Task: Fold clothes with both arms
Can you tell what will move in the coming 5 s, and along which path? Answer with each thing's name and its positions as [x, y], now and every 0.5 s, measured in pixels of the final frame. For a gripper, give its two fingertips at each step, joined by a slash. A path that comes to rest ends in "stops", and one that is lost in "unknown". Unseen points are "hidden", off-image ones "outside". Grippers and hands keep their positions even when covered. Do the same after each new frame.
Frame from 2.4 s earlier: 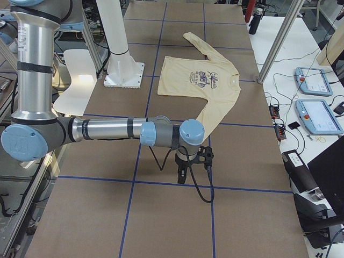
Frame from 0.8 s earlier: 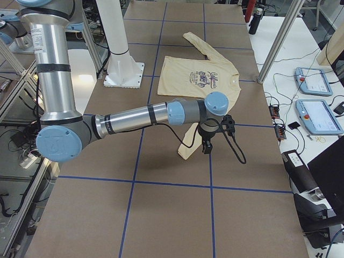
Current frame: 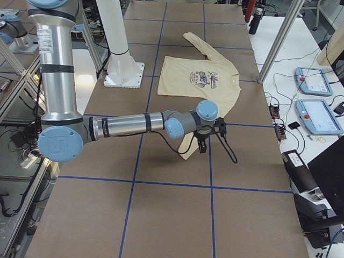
robot's right gripper: [197, 134]/[200, 150] [193, 134]/[193, 149] [189, 139]/[189, 153] [185, 142]/[186, 156] [185, 144]/[185, 158] [183, 144]/[184, 158] [182, 145]/[183, 159] [182, 150]/[182, 154] [183, 147]/[183, 148] [190, 128]/[190, 129] [208, 99]/[208, 100]

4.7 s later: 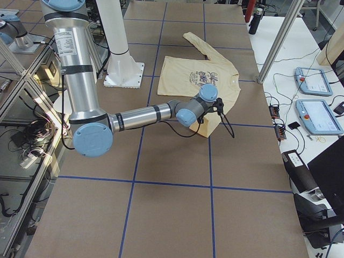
robot's left gripper: outside/[204, 2] outside/[204, 2] outside/[204, 2] outside/[204, 3] outside/[204, 4] [206, 0]/[204, 5] [206, 1]/[204, 5] [207, 1]/[205, 5] [207, 1]/[205, 5] [207, 6]/[206, 10] [199, 17]/[199, 21]
robot's right gripper: [198, 117]/[198, 118] [212, 90]/[212, 91] [219, 74]/[219, 75] [223, 56]/[223, 57] [219, 51]/[220, 52] [214, 57]/[214, 57] [212, 61]/[212, 62] [213, 55]/[214, 59] [213, 50]/[215, 60] [215, 53]/[216, 63] [213, 61]/[213, 71]

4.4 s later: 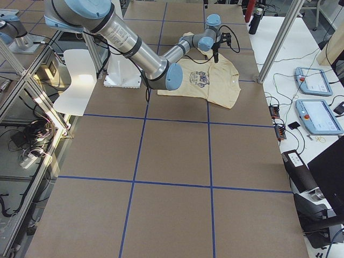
robot's left gripper: [207, 5]/[206, 9] [200, 15]/[200, 19] [193, 27]/[194, 32] [189, 30]/[191, 35] [188, 31]/[189, 36] [188, 32]/[189, 36] [188, 34]/[188, 35] [188, 34]/[188, 35] [189, 32]/[189, 32] [198, 23]/[198, 23] [210, 22]/[210, 22]
robot's right gripper: [215, 53]/[216, 62] [213, 59]/[214, 69] [208, 70]/[209, 80] [205, 75]/[206, 85] [204, 74]/[205, 85] [203, 74]/[205, 84] [203, 74]/[204, 84] [203, 76]/[204, 86] [200, 77]/[201, 88] [199, 78]/[200, 89] [195, 85]/[196, 97]

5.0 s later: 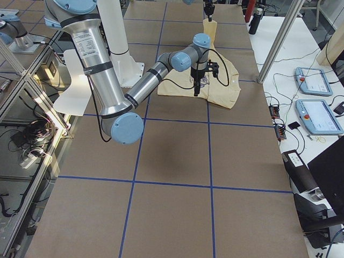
robot's left gripper: [210, 22]/[210, 22] [206, 30]/[206, 30] [206, 40]/[206, 40] [214, 45]/[214, 45] [208, 60]/[208, 60] [204, 73]/[204, 73] [202, 78]/[203, 78] [198, 77]/[203, 76] [192, 64]/[197, 63] [187, 47]/[190, 47] [185, 41]/[188, 41]
robot's right gripper: [195, 85]/[196, 96] [194, 97]/[195, 109] [194, 101]/[195, 113] [194, 102]/[195, 113] [193, 102]/[195, 114] [193, 104]/[194, 116] [194, 105]/[195, 117] [193, 104]/[194, 116] [192, 94]/[193, 106] [183, 85]/[181, 96] [170, 83]/[168, 94]

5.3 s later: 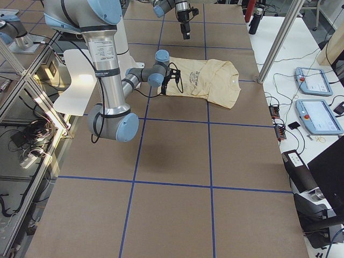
robot's left gripper: [186, 40]/[188, 40] [185, 38]/[188, 38] [185, 38]/[187, 38] [185, 38]/[187, 37] [185, 38]/[187, 37] [184, 38]/[187, 37] [178, 42]/[181, 44] [169, 49]/[171, 53] [168, 53]/[169, 58] stops
robot's right gripper: [167, 84]/[165, 94] [166, 85]/[164, 94] [165, 87]/[164, 96] [164, 88]/[162, 96] [163, 92]/[162, 93] [162, 90]/[162, 90] [163, 87]/[163, 87] [166, 85]/[166, 85] stops

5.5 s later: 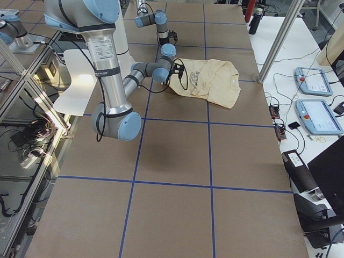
pale yellow long-sleeved shirt: [203, 80] [203, 80] [201, 80] [198, 80] [196, 80] [192, 80] [194, 80] [199, 80] [201, 80] [204, 81] [206, 82]
robot's left gripper: [167, 56]/[168, 60] [167, 58]/[168, 59] [168, 58]/[168, 58] [167, 54]/[167, 54] [158, 52]/[158, 52] [152, 52]/[152, 52] [164, 48]/[164, 48] [183, 36]/[183, 36] [197, 39]/[197, 39] [203, 43]/[203, 43] [208, 47]/[208, 47]
robot's right gripper: [166, 84]/[166, 84] [166, 84]/[166, 84] [166, 84]/[166, 84] [162, 86]/[162, 86] [154, 86]/[154, 86] [150, 84]/[150, 84] [162, 82]/[161, 82] [178, 78]/[178, 78] [200, 77]/[200, 77] [210, 83]/[210, 83] [212, 87]/[212, 87]

